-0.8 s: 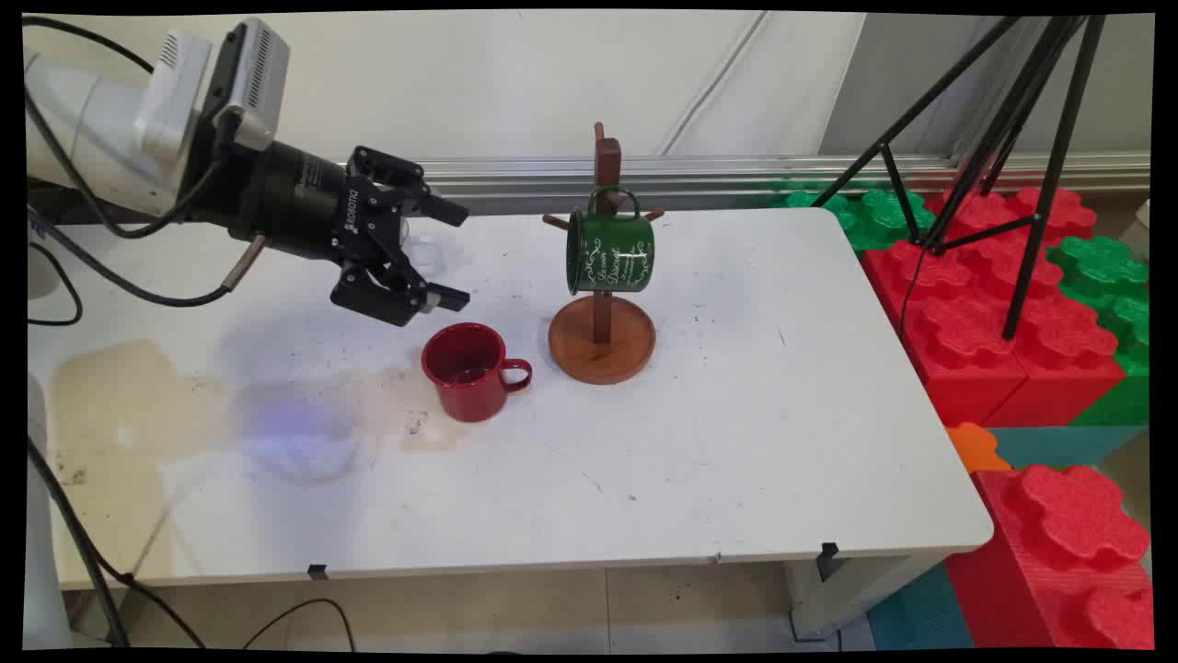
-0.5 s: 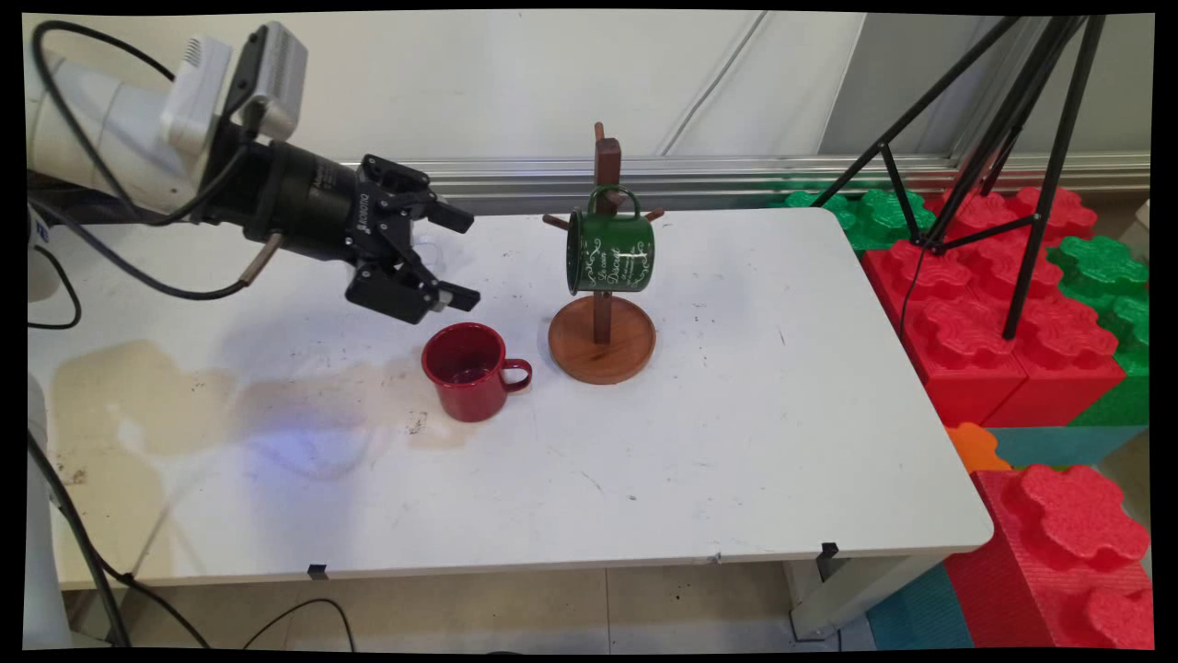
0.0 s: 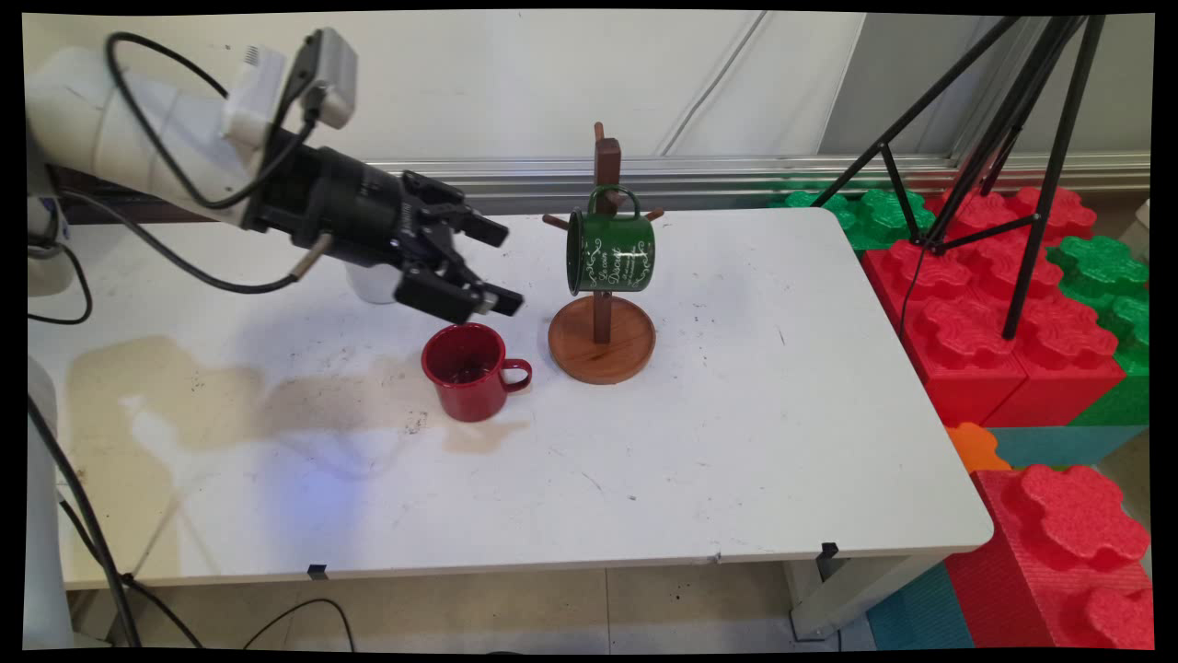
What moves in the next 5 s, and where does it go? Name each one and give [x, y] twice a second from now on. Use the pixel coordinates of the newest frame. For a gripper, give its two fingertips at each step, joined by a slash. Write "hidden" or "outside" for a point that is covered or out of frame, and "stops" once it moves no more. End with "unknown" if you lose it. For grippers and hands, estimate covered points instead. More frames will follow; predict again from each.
green mug with white pattern: [611, 247] [611, 247] [611, 247] [611, 247] [612, 246] [616, 244] [620, 242] [632, 239] [649, 235] [646, 262] [606, 301]
black robot gripper: [506, 236]/[521, 304] [541, 253]/[568, 311] [573, 253]/[603, 305] [605, 251]/[637, 299] [629, 249]/[660, 292] [636, 252]/[656, 281] [642, 255]/[651, 270] [654, 256]/[659, 265] [669, 256]/[675, 265] [658, 290]/[663, 299] [606, 337]/[610, 346]

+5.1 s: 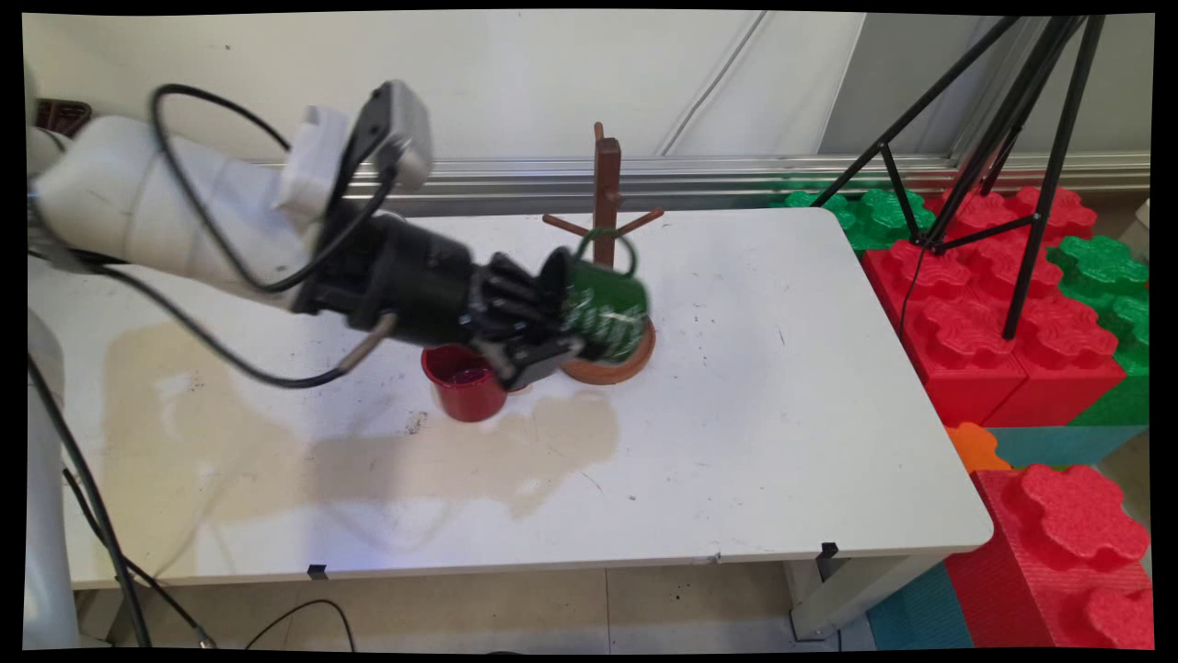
green mug with white pattern: [596, 304] [494, 333] [420, 330] [394, 282] [385, 247] [373, 228] [354, 272] [360, 296] [367, 311] [370, 320] [374, 329]
black robot gripper: [595, 341]/[598, 350] [486, 364]/[488, 374] [410, 361]/[410, 370] [383, 315]/[383, 324] [375, 279]/[375, 288] [364, 259]/[364, 268] [342, 300]/[342, 309] [351, 324]/[349, 332] [360, 338]/[358, 346] [364, 347]/[362, 355] [369, 357]/[367, 364]

